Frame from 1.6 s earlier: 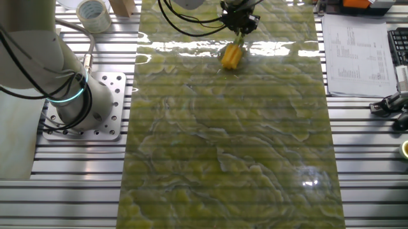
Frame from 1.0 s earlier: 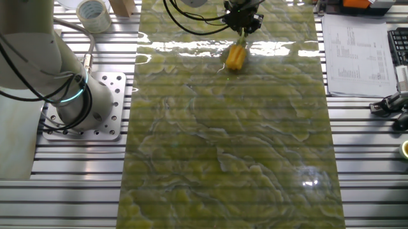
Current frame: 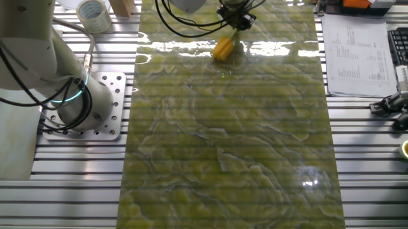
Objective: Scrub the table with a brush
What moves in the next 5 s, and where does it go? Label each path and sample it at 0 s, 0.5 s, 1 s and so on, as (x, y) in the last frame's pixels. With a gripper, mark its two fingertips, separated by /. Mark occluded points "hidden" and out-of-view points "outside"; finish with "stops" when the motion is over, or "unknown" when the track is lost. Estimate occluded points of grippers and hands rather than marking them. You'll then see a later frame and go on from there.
yellow sponge brush with green handle: (228, 42) (227, 41) (226, 40) (227, 39) (231, 42) (236, 45) (238, 47) (229, 42) (227, 41) (231, 42) (236, 42)
black robot gripper: (234, 27)/(240, 30) (233, 26)/(239, 29) (232, 25)/(237, 28) (231, 24)/(237, 27) (235, 27)/(241, 29) (239, 29)/(244, 31) (240, 30)/(246, 32) (233, 27)/(238, 30) (231, 26)/(237, 28) (236, 27)/(242, 30) (242, 27)/(248, 31)

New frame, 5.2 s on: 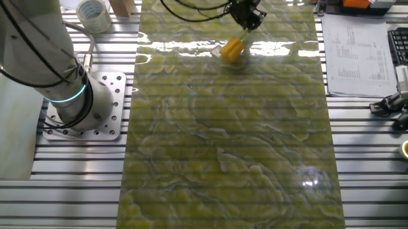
yellow sponge brush with green handle: (238, 41) (231, 34) (232, 32) (232, 33) (233, 33) (232, 34) (232, 36) (231, 37) stops
black robot gripper: (245, 27)/(251, 31) (237, 20)/(243, 24) (238, 19)/(244, 22) (239, 20)/(244, 23) (239, 20)/(245, 23) (238, 21)/(244, 24) (238, 23)/(243, 26) stops

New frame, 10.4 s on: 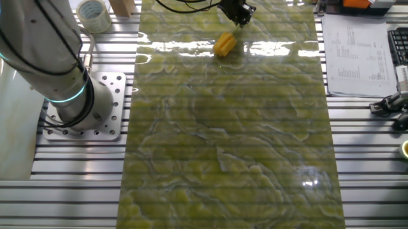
yellow sponge brush with green handle: (232, 36) (230, 34) (229, 34) (231, 35) (231, 35) (230, 34) (229, 34) (229, 33) (229, 32) stops

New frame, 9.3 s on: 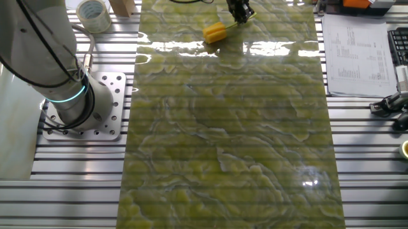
yellow sponge brush with green handle: (228, 27) (227, 28) (227, 28) (226, 28) (227, 28) (227, 28) (228, 28) (229, 26) (231, 25) (234, 28) (235, 32)
black robot gripper: (239, 20)/(243, 24) (238, 20)/(242, 24) (237, 21)/(241, 25) (237, 21)/(241, 25) (238, 21)/(242, 24) (238, 20)/(242, 24) (239, 20)/(243, 24) (240, 19)/(243, 23) (243, 19)/(246, 23) (247, 21)/(250, 25) (251, 24)/(254, 28)

